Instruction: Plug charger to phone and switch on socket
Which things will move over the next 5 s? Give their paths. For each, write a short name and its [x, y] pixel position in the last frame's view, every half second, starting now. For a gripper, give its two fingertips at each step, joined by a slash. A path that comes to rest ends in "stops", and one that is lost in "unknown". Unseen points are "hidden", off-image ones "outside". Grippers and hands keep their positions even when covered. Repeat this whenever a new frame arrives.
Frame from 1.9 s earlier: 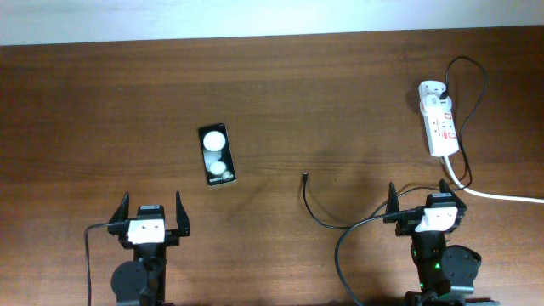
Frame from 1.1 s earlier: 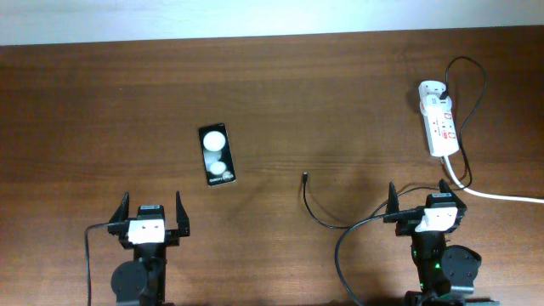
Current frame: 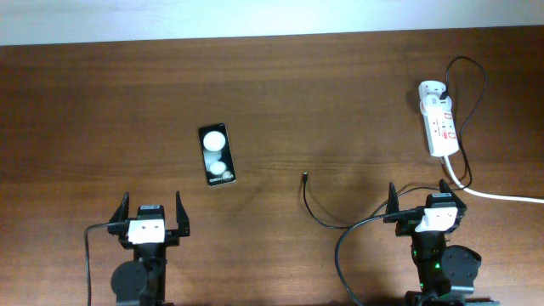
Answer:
robot's left gripper: [128, 196]/[176, 193] [128, 196]/[176, 193] [128, 196]/[176, 193] [128, 196]/[176, 193] [128, 196]/[176, 193] [128, 196]/[176, 193] [128, 196]/[176, 193] [128, 196]/[176, 193] [128, 196]/[176, 193] [116, 187]/[171, 188] [138, 101]/[189, 116]

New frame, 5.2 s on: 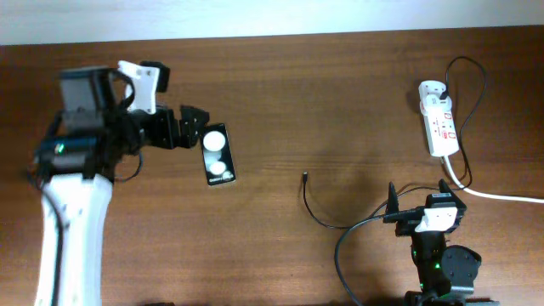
black smartphone: [217, 155] [217, 155] [217, 155] [217, 155] [217, 155] [217, 155] [218, 155] [218, 157] [219, 162] [218, 167] [220, 172]
robot's left gripper: [164, 110]/[205, 116] [203, 141]/[203, 141] [193, 158]/[230, 156] [194, 156]/[229, 148] [199, 152]/[236, 145] [202, 156]/[238, 152] [203, 149]/[237, 146] [205, 153]/[232, 150] [206, 156]/[233, 154] [203, 162]/[239, 158] [207, 170]/[244, 169]

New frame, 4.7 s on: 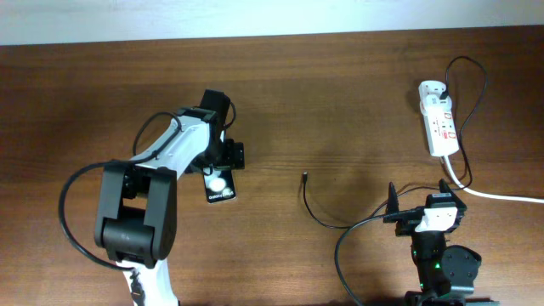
black smartphone: [217, 172] [223, 173] [224, 172] [218, 167] [219, 165] [222, 165] [223, 164] [226, 163] [241, 167] [251, 171] [248, 172]
robot's left gripper: [201, 170]/[237, 167] [206, 174]/[243, 173] [211, 171]/[240, 170] [205, 166]/[232, 164] [205, 164]/[233, 162] [209, 161]/[236, 159] [210, 164]/[238, 162] [210, 164]/[237, 163] [217, 158]/[248, 155] [237, 157]/[273, 160] [241, 166]/[266, 167]
robot's right gripper: [392, 184]/[439, 181] [392, 184]/[439, 181] [392, 184]/[439, 181] [392, 184]/[439, 181] [373, 192]/[415, 181] [379, 166]/[420, 160] [359, 174]/[391, 173] [350, 181]/[378, 182] [295, 186]/[318, 181] [305, 183]/[331, 182] [305, 184]/[332, 183]

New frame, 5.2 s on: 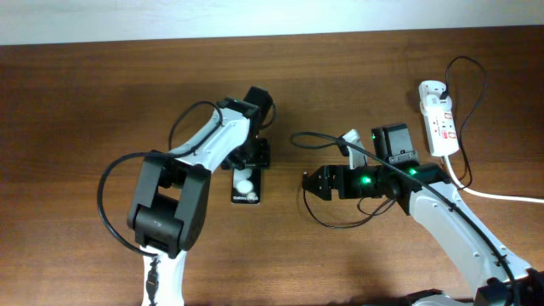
black smartphone: [246, 173] [247, 167] [247, 168] [247, 170] [246, 172] [249, 145] [252, 119] [252, 99] [253, 97] [255, 96] [243, 119]
robot's left gripper: [235, 167]/[260, 167] [236, 160]/[262, 160] [236, 161]/[261, 160] [238, 164]/[263, 164] [237, 164]/[264, 164] [225, 142]/[260, 136] [241, 100]/[259, 103] [256, 101]/[266, 103] [258, 100]/[264, 101] [260, 95]/[262, 95] [247, 118]/[248, 118]
robot's right gripper: [304, 184]/[330, 183] [271, 188]/[294, 180] [242, 185]/[263, 178] [243, 180]/[259, 178] [251, 181]/[253, 181] [251, 173]/[251, 173] [260, 131]/[260, 131] [262, 112]/[261, 112] [262, 112]/[262, 112] [262, 113]/[262, 113] [273, 110]/[271, 119]

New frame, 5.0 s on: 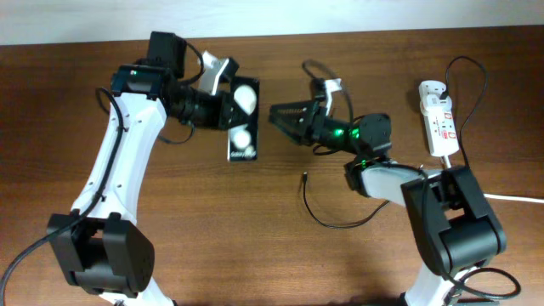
black smartphone: [243, 119] [241, 162] [260, 142] [261, 140] [262, 139] [263, 142] [263, 142] [263, 142] [264, 143] [281, 166] [271, 167]
robot's left gripper: [247, 118]/[248, 118] [245, 162]/[246, 162] [266, 139]/[266, 138] [267, 137]/[267, 135] [267, 135]/[267, 134] [266, 139]/[266, 138] [266, 140]/[266, 138] [266, 140]/[267, 138] [266, 139]/[267, 138] [288, 165]/[289, 164] [271, 172]/[272, 171]
robot's right gripper: [273, 110]/[271, 119] [287, 153]/[307, 168] [294, 148]/[318, 162] stops

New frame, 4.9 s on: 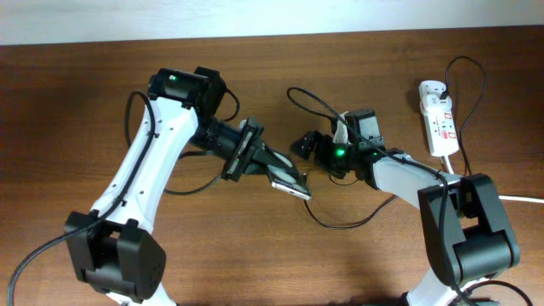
black smartphone: [286, 173] [215, 140] [224, 159] [226, 162] [227, 164] [229, 165] [241, 139] [248, 130] [251, 136] stops
robot's left gripper: [286, 171]/[287, 169] [215, 133]/[216, 133] [225, 159]/[226, 159] [228, 164]/[229, 164] [226, 163]/[232, 163] [228, 163]/[230, 163] [244, 140]/[245, 140] [251, 129]/[251, 130] [254, 135]/[254, 135] stops
robot's right gripper: [294, 148]/[318, 162] [294, 147]/[318, 162] [294, 147]/[318, 162] [294, 147]/[319, 161] [294, 147]/[319, 161] [294, 147]/[319, 161] [294, 147]/[319, 161] [294, 147]/[319, 161] [295, 144]/[319, 158] [328, 184]/[332, 186] [300, 194]/[320, 193]

